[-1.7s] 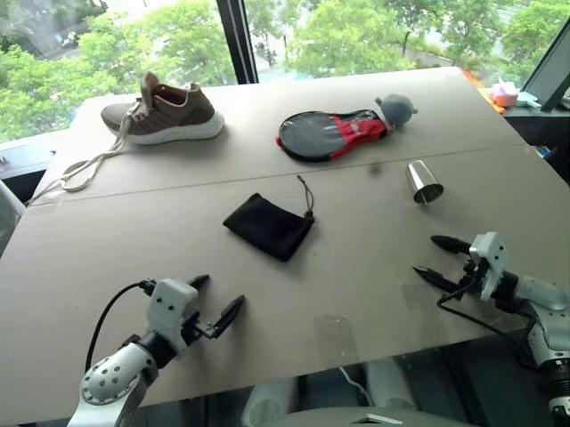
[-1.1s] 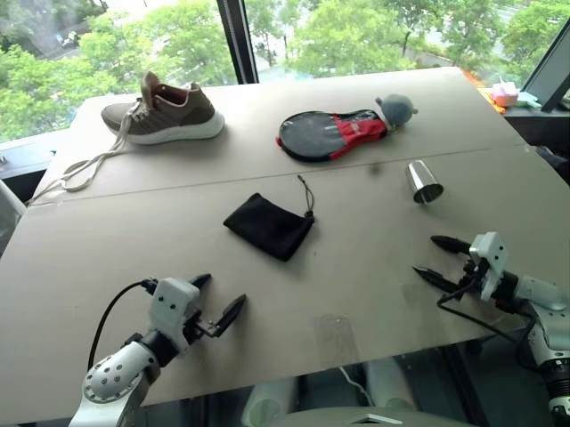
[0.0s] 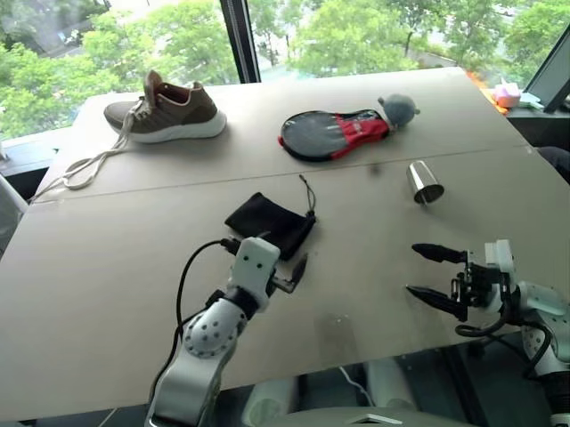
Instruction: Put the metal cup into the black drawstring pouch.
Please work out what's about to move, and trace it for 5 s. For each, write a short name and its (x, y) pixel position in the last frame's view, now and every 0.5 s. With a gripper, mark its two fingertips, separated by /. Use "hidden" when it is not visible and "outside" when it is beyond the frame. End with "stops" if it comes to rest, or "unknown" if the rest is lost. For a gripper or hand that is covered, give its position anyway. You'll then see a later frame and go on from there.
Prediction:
black drawstring pouch: (269, 226) (272, 220) (274, 214) (276, 214) (278, 212) (283, 207) (284, 202) (286, 198) (295, 199) (304, 199) (320, 197)
metal cup: (425, 182) (425, 182) (425, 182) (425, 182) (425, 182) (425, 182) (425, 182) (425, 182) (424, 182) (404, 188) (346, 214)
left gripper: (271, 232)/(308, 254) (249, 228)/(281, 256) (233, 223)/(261, 256) (240, 218)/(271, 248) (245, 213)/(278, 241) (250, 211)/(275, 235) (258, 213)/(273, 227) (264, 215)/(271, 220) (272, 213)/(279, 216) (285, 213)/(290, 216) (304, 200)/(309, 204)
right gripper: (405, 286)/(411, 246) (406, 288)/(411, 248) (406, 289)/(411, 249) (408, 288)/(414, 250) (409, 287)/(417, 249) (410, 286)/(419, 247) (411, 250)/(432, 216) (416, 211)/(448, 182) (425, 192)/(458, 173) (411, 191)/(419, 181) (356, 209)/(361, 202)

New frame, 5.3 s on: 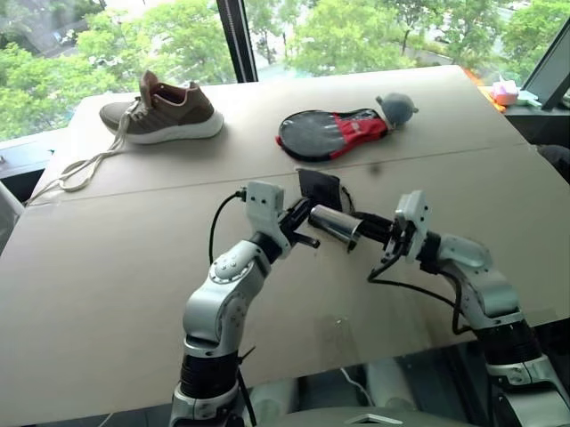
black drawstring pouch: (322, 195) (314, 190) (307, 194) (317, 204) (302, 202) (300, 205) (298, 206) (300, 212) (299, 207) (298, 202) (297, 198)
metal cup: (336, 226) (336, 201) hidden hidden hidden hidden hidden hidden hidden hidden hidden
left gripper: (307, 197)/(313, 201) (317, 204)/(322, 207) (334, 212)/(339, 215) (318, 204)/(323, 207) (298, 212)/(303, 215) (297, 222)/(301, 225) (297, 223)/(302, 227) (305, 225)/(310, 229) (304, 197)/(314, 205) (302, 170)/(318, 182) (301, 148)/(321, 163)
right gripper: (346, 220)/(351, 213) (343, 196)/(348, 189) (333, 197)/(338, 191) (327, 211)/(338, 197) (349, 206)/(366, 189) (339, 185)/(352, 176) (344, 182)/(348, 178) (338, 147)/(342, 143) (311, 129)/(316, 124) (285, 111)/(289, 106) (264, 96)/(267, 90)

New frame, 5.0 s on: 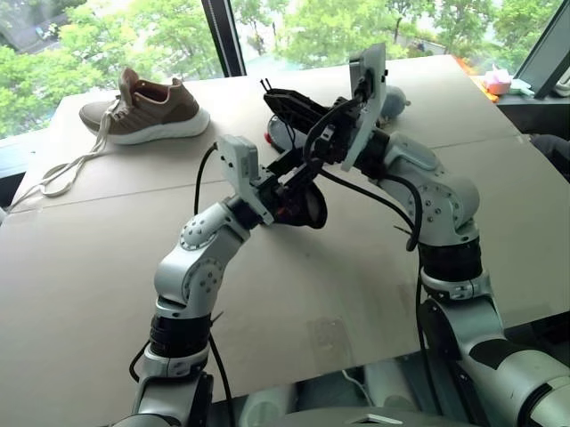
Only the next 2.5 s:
black drawstring pouch: (297, 198) (297, 202) (293, 196) (330, 174) (341, 140) (297, 230)
left gripper: (301, 148)/(321, 163) (305, 154)/(314, 162) (307, 165)/(316, 169) (305, 178)/(327, 189) (238, 178)/(258, 184) (218, 217)/(239, 223)
right gripper: (264, 96)/(267, 90) (264, 96)/(267, 90) (340, 0)/(346, 0) (372, 0)/(378, 0) (334, 0)/(339, 0) (349, 165)/(355, 159)

